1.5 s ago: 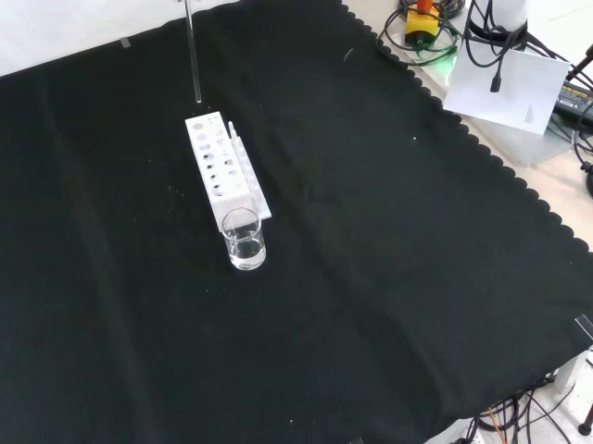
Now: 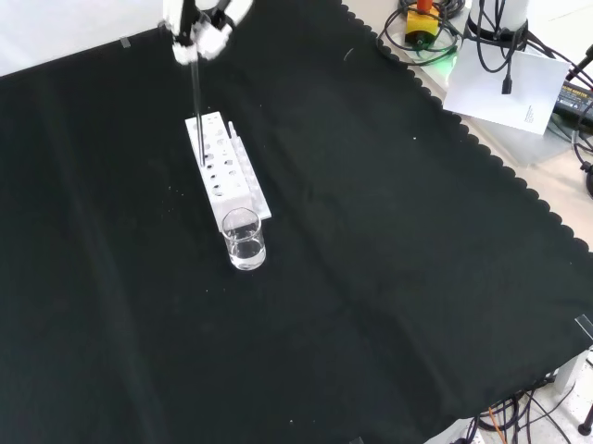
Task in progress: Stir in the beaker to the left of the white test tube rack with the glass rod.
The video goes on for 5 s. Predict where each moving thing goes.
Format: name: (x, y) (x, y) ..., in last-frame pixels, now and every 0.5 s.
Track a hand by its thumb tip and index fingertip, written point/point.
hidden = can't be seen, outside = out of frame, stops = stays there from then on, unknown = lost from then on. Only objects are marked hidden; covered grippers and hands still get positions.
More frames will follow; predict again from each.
glass rod: (197, 99) (211, 130) (219, 152) (222, 166) (228, 182) (229, 195) (231, 203) (234, 210) (233, 203) (232, 192) (233, 202)
white five-fingered robot hand: (203, 48)/(187, 55) (216, 80)/(201, 90) (222, 104)/(207, 114) (223, 120)/(209, 130) (229, 141)/(215, 152) (229, 157)/(215, 168) (232, 165)/(218, 177) (235, 173)/(221, 185) (234, 165)/(220, 177) (232, 153)/(218, 164) (232, 164)/(219, 175)

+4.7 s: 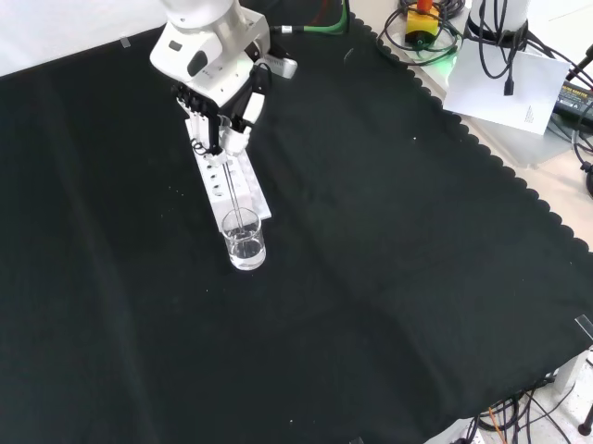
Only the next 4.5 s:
glass rod: (232, 188) (233, 212) (224, 198) (242, 195) (230, 197) (227, 198) (248, 201) (243, 215) (234, 200) (248, 206)
white five-fingered robot hand: (231, 148)/(218, 159) (233, 174)/(220, 186) (222, 161)/(208, 172) (242, 157)/(230, 169) (229, 159)/(216, 171) (226, 161)/(212, 172) (249, 165)/(237, 177) (244, 179)/(231, 192) (233, 161)/(221, 173) (249, 168)/(237, 181)

